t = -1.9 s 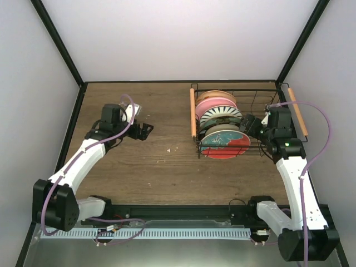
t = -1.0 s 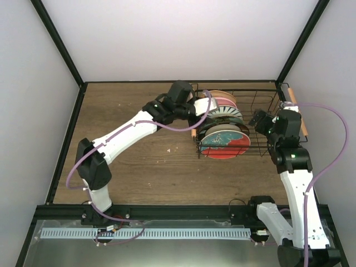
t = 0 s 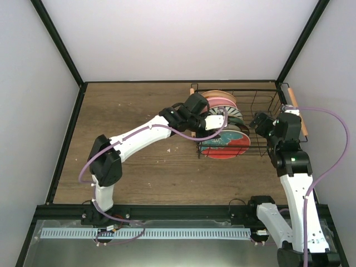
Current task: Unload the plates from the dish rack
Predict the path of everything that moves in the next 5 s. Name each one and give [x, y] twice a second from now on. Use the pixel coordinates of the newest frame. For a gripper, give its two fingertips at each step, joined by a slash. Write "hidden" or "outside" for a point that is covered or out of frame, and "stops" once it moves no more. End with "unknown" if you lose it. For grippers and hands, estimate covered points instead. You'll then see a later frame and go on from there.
red and teal floral plate: [225, 145] [225, 144] [225, 144] [225, 142] [230, 130] [235, 118] [211, 77] [119, 58] [115, 97] [111, 108] [111, 115]
robot's left gripper: [218, 127]/[219, 137] [221, 131]/[221, 137] [221, 130]/[222, 131] [222, 128]/[223, 130] [226, 120]/[227, 121] [227, 104]/[228, 105] [198, 67]/[199, 68] [103, 54]/[104, 54] [102, 103]/[102, 102] [98, 115]/[98, 114] [100, 121]/[100, 120]
robot's right gripper: [257, 113]/[277, 124] [258, 113]/[278, 125] [259, 115]/[279, 127] [259, 116]/[279, 128] [264, 116]/[283, 130] [273, 115]/[291, 131] [272, 113]/[290, 129] [269, 113]/[287, 129] [265, 109]/[283, 125] stops

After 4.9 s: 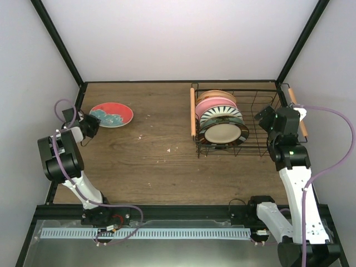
cream plate with dark patterned rim: [224, 134] [224, 134] [224, 134] [224, 134] [224, 134] [224, 134] [224, 134] [224, 134] [224, 134] [226, 131] [227, 126]
robot's left gripper: [99, 121]/[100, 120] [100, 128]/[103, 118] [98, 139]/[102, 123] [100, 91]/[109, 81] [192, 95]/[197, 108] [211, 115]/[211, 128] [216, 117]/[215, 127] [217, 122]/[216, 129] [220, 121]/[220, 122] [221, 118]/[221, 119] [221, 114]/[221, 114]
robot's right gripper: [265, 107]/[283, 123] [267, 108]/[284, 125] [268, 110]/[285, 127] [265, 112]/[282, 128] [266, 112]/[283, 128] [268, 114]/[285, 130] [272, 115]/[289, 132] [273, 116]/[290, 133] [275, 120]/[293, 137] [275, 122]/[292, 139] [274, 122]/[291, 140]

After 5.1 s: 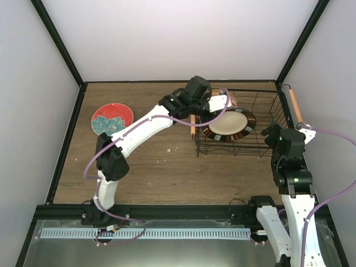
cream plate with dark patterned rim: [228, 124] [210, 94] [128, 40] [110, 95] [111, 111] [113, 115] [113, 119] stops
robot's left gripper: [222, 110]/[222, 110] [212, 84]/[212, 85] [90, 33]/[91, 33] [89, 109]/[89, 108] [97, 117]/[97, 117] [98, 121]/[98, 121] [99, 128]/[100, 122] [98, 135]/[102, 119] [88, 137]/[95, 120] [128, 62]/[144, 61] [211, 90]/[217, 109]
robot's right gripper: [274, 122]/[291, 140] [271, 122]/[288, 139] [267, 121]/[284, 137] [263, 118]/[280, 134] [262, 118]/[279, 133] [263, 118]/[280, 133] [263, 118]/[280, 133] [264, 118]/[280, 134] [265, 120]/[282, 136] [263, 119]/[280, 136] [269, 120]/[285, 137]

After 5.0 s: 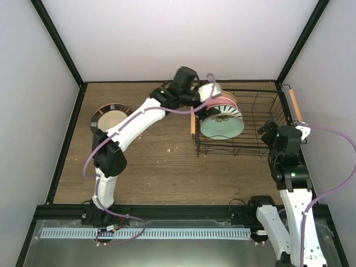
mint green flower plate: [222, 127] [222, 127] [222, 127] [223, 127] [223, 126] [222, 121] [226, 106] [190, 102] [138, 107] [117, 114] [113, 118]
robot's left gripper: [214, 93]/[219, 112] [224, 105]/[226, 121] [223, 112]/[224, 119] [223, 112]/[223, 113] [224, 114]/[224, 115] [221, 111]/[222, 112] [222, 95]/[222, 96] [147, 32]/[148, 32] [88, 86]/[88, 86] [102, 120]/[102, 119] [98, 125]/[98, 124]
robot's right gripper: [269, 121]/[286, 138] [271, 121]/[288, 139] [272, 121]/[288, 139] [272, 122]/[288, 140] [272, 122]/[288, 140] [271, 123]/[287, 141] [270, 124]/[286, 142] [268, 126]/[283, 144] [264, 123]/[279, 141] stops

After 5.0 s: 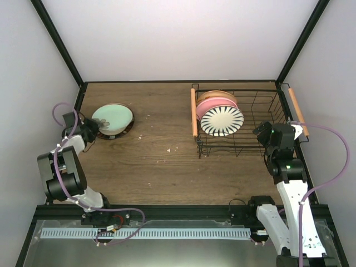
white plate with dark radial stripes: [221, 121] [221, 121] [221, 121] [221, 121] [221, 121] [221, 121] [222, 121] [222, 121] [223, 121] [223, 121] [224, 111]
robot's left gripper: [98, 124]/[98, 124] [96, 126]/[99, 120] [94, 130]/[100, 115] [78, 121]/[89, 106] [188, 75]/[197, 88] [216, 104]/[218, 113] [218, 103]/[220, 112] [219, 104]/[221, 113] [219, 105]/[220, 106] [222, 107]/[222, 108] [221, 101]/[221, 102]
robot's right gripper: [263, 123]/[278, 139] [263, 122]/[279, 139] [263, 122]/[278, 139] [264, 123]/[279, 140] [264, 123]/[279, 140] [267, 124]/[282, 141] [268, 124]/[283, 142] [268, 125]/[284, 143] stops

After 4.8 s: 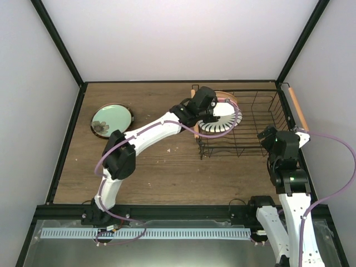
white plate with dark radial stripes: [220, 118] [232, 98] [181, 49] [117, 59] [104, 101] [112, 113] [112, 116] [112, 119] stops
robot's left gripper: [219, 104]/[220, 106] [225, 90]/[226, 91] [174, 29]/[175, 30] [80, 58]/[81, 57] [87, 111]/[87, 110] [97, 124]/[97, 123] [96, 125]/[97, 124] [96, 129]/[96, 128] [93, 132]/[100, 116] [82, 119]/[92, 105] [172, 68]/[185, 84]
robot's right gripper: [269, 126]/[284, 144] [267, 128]/[282, 145] [262, 128]/[277, 145] [256, 125]/[272, 140] stops

